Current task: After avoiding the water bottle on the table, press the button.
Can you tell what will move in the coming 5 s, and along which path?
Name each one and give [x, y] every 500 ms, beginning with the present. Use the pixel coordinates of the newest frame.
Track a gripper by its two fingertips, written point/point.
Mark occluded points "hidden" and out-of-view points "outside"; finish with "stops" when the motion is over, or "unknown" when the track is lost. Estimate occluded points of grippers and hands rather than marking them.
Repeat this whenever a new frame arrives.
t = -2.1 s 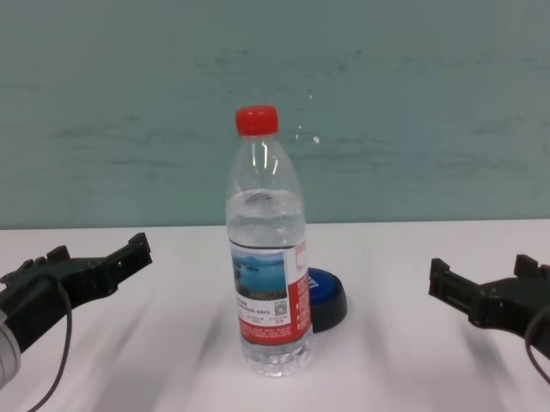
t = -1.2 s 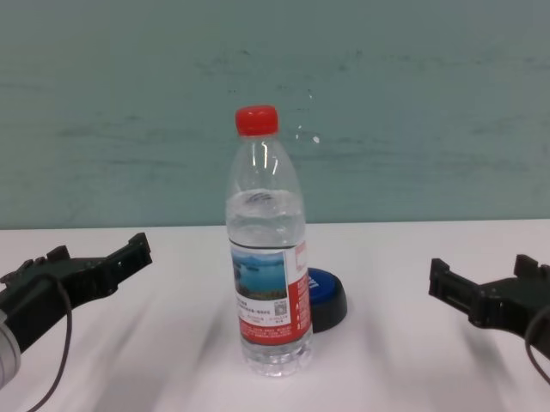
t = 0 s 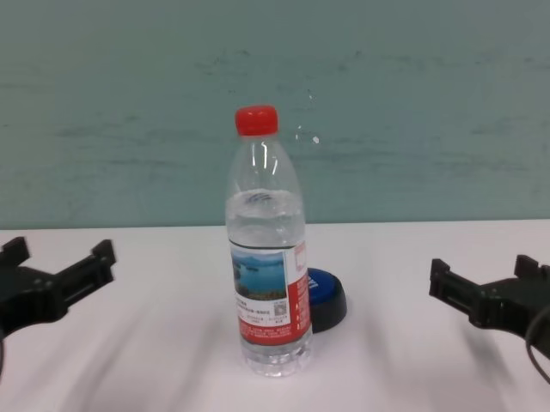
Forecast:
robot's left gripper: [2, 217]/[89, 241] outside/[83, 269] [30, 261]/[121, 301] [70, 254]/[155, 295] [103, 252]/[183, 291] [113, 250]/[190, 290] [91, 240]/[172, 283] [29, 223]/[116, 266] outside/[46, 253] outside/[4, 242] outside/[29, 231]

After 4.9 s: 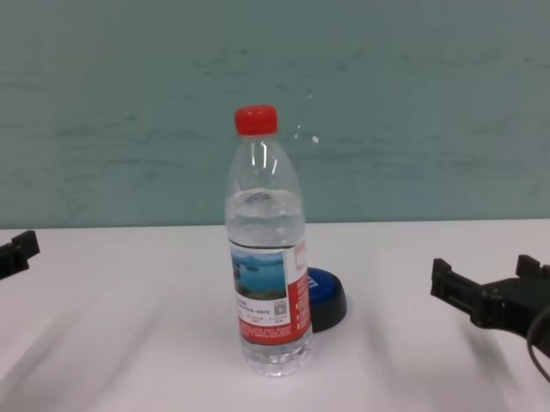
robot's left gripper: outside/[21, 232] outside/[64, 226] [54, 197]/[116, 224] [100, 195]/[158, 223] [133, 189]/[188, 219] [159, 185]/[213, 217] [172, 187]/[225, 218] [179, 188]/[231, 219] [175, 186]/[228, 218] [140, 182]/[196, 213] [92, 171]/[156, 201]

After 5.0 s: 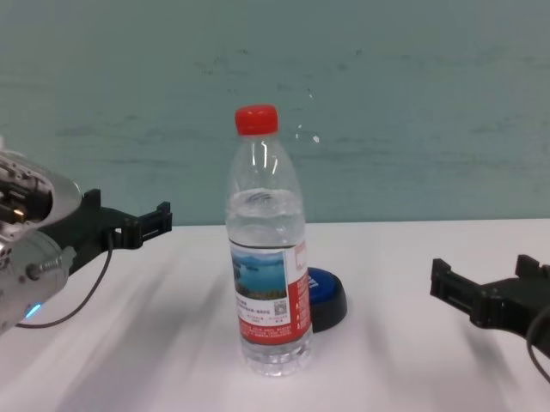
robot's left gripper: [92, 171]/[156, 201] [66, 171]/[139, 203] [58, 192]/[139, 224] [66, 223]/[152, 257] [61, 245]/[151, 283] [26, 230]/[123, 261] [7, 239]/[105, 264] [8, 262]/[104, 291] [15, 260]/[109, 289] [19, 253]/[112, 282] [18, 255]/[111, 283]

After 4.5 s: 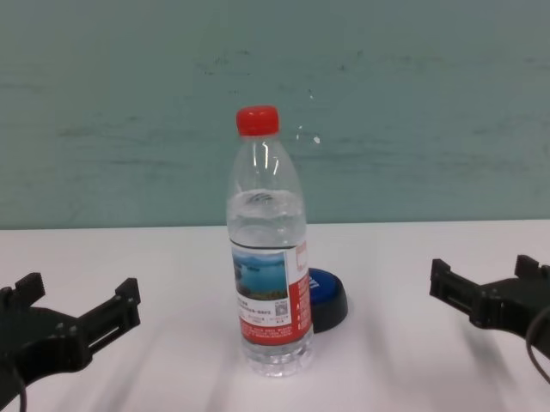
robot's right gripper: [439, 246]/[519, 246] [439, 246]/[519, 246] [439, 246]/[520, 246] [457, 237]/[537, 238] [466, 229]/[540, 229] [457, 220]/[521, 217] [445, 211]/[501, 205] [420, 204]/[471, 196] [394, 204]/[443, 197] [369, 209]/[416, 201] [343, 211]/[389, 202]

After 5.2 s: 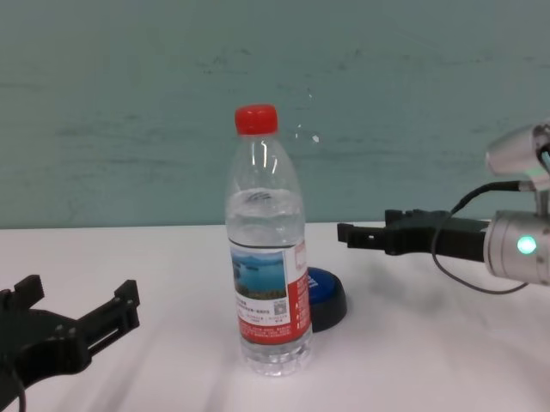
robot's right gripper: [336, 212]/[382, 202] [321, 215]/[367, 204] [305, 221]/[351, 207] [296, 230]/[342, 214] [295, 238]/[341, 221] [290, 244]/[335, 225] [287, 253]/[332, 232] [288, 241]/[334, 219] [287, 199]/[337, 177] [299, 174]/[353, 150] [347, 166]/[406, 143]

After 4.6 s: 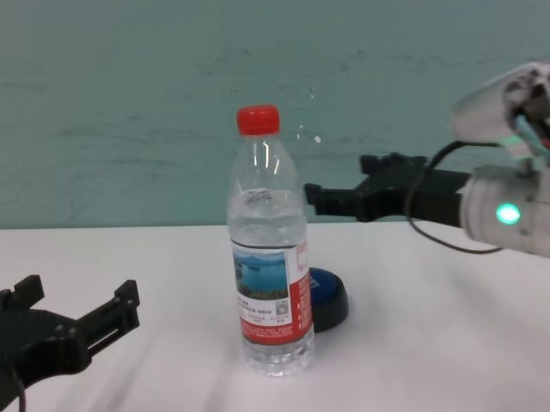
robot's right gripper: [307, 171]/[361, 148] [357, 164]/[416, 142] [386, 158]/[453, 137] [398, 177]/[469, 157] [396, 214]/[469, 194] [428, 228]/[504, 217] [462, 239]/[542, 234] [460, 249]/[541, 242] [459, 249]/[537, 245] stops

